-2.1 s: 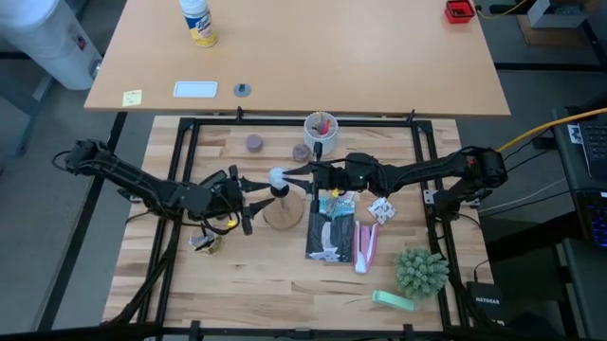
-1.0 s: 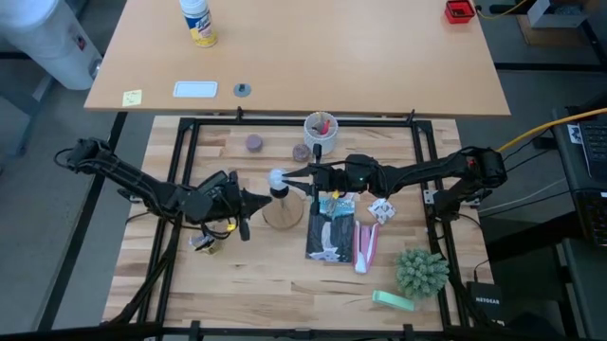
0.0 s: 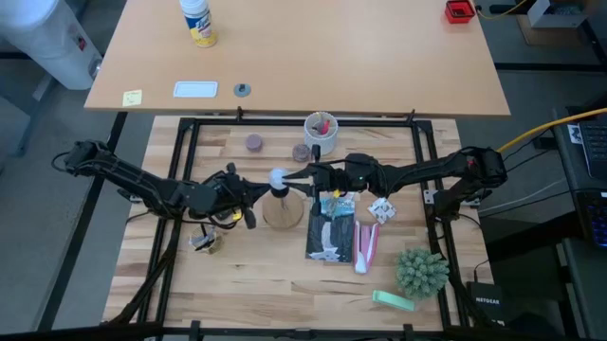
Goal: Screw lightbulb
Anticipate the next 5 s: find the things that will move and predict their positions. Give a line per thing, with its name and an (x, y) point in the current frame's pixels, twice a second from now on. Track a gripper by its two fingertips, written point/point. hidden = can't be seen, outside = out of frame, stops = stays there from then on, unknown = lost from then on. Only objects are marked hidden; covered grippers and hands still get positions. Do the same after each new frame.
robot's left gripper: (271, 184)/(271, 184) (267, 176)/(267, 176) (269, 193)/(269, 194) (275, 193)/(275, 193) (272, 189)/(272, 189) (270, 190)/(270, 190) (270, 190)/(270, 190) (267, 190)/(267, 190) (271, 168)/(271, 168) (275, 174)/(275, 174) (275, 174)/(275, 174)

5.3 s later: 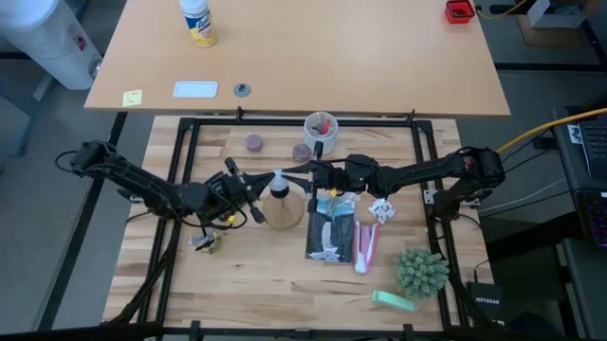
robot's left gripper: (275, 174)/(275, 174) (272, 181)/(272, 181) (274, 200)/(274, 200) (270, 187)/(270, 188) (266, 178)/(266, 179) (265, 170)/(265, 170) (269, 178)/(269, 178) (272, 177)/(272, 177) (272, 178)/(272, 178) (272, 178)/(272, 178) (270, 182)/(270, 182)

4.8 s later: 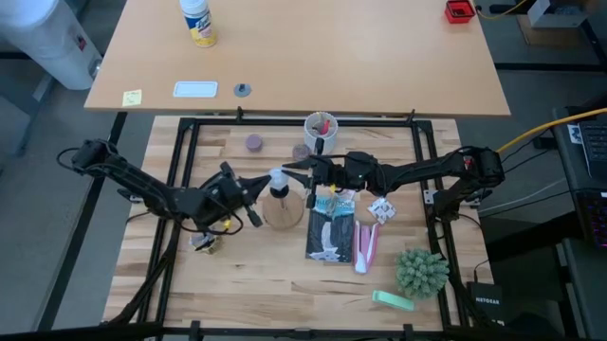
robot's left gripper: (271, 177)/(271, 177) (271, 191)/(271, 191) (269, 184)/(269, 185) (266, 180)/(266, 180) (266, 170)/(266, 170) (263, 169)/(264, 169) (267, 180)/(267, 180) (273, 178)/(273, 178) stops
robot's right gripper: (281, 171)/(282, 167) (281, 171)/(282, 167) (281, 176)/(282, 171) (281, 183)/(281, 179) (281, 185)/(281, 181) (281, 183)/(281, 179) (281, 180)/(281, 176) stops

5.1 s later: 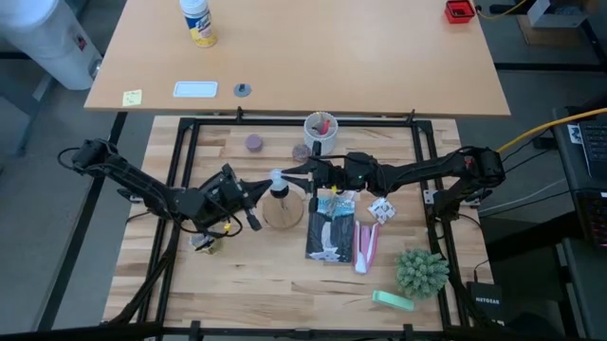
robot's left gripper: (272, 182)/(272, 182) (274, 195)/(274, 195) (270, 188)/(271, 188) (266, 183)/(266, 183) (265, 176)/(265, 176) (265, 174)/(265, 174) stops
robot's right gripper: (281, 177)/(281, 173) (281, 177)/(282, 173) (281, 179)/(281, 175) (281, 183)/(281, 179) (282, 191)/(281, 187) (282, 191)/(281, 187) (281, 185)/(281, 180) (282, 171)/(282, 167) (281, 174)/(281, 170) stops

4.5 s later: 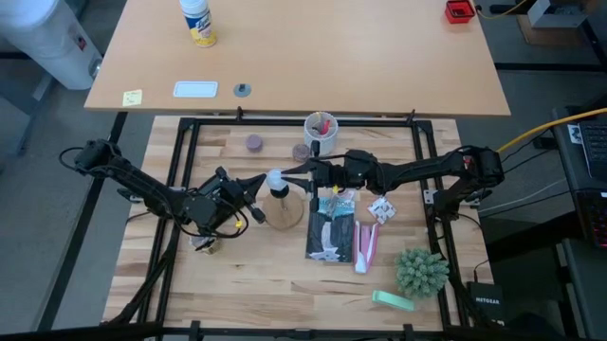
robot's left gripper: (265, 174)/(265, 174) (264, 171)/(264, 171) (269, 190)/(269, 190) (272, 190)/(272, 190) (268, 182)/(268, 182) (267, 179)/(267, 179) (267, 181)/(267, 181) stops
robot's right gripper: (281, 177)/(281, 173) (281, 178)/(281, 174) (281, 178)/(281, 174) (281, 180)/(281, 176) (282, 186)/(281, 182) (283, 194)/(282, 190) (283, 175)/(283, 170) (265, 176)/(265, 172) (266, 176)/(266, 172) (269, 171)/(269, 166) (273, 171)/(273, 166)

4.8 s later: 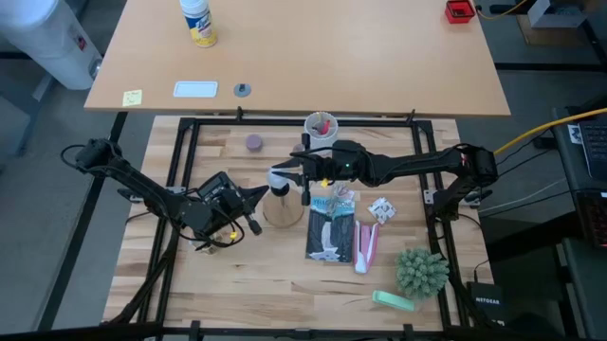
robot's left gripper: (268, 186)/(268, 186) (268, 186)/(269, 186) (268, 186)/(269, 186) (268, 186)/(268, 186) (268, 186)/(268, 186) (269, 178)/(269, 178) (267, 172)/(267, 172) (264, 169)/(264, 169) (264, 178)/(264, 178) (264, 178)/(264, 178) (270, 173)/(270, 173)
robot's right gripper: (272, 171)/(273, 167) (273, 171)/(273, 166) (278, 166)/(279, 162) (278, 172)/(278, 167) (277, 173)/(277, 169) (277, 176)/(277, 172) (278, 183)/(278, 179) (277, 180)/(276, 176) (276, 178)/(276, 174) stops

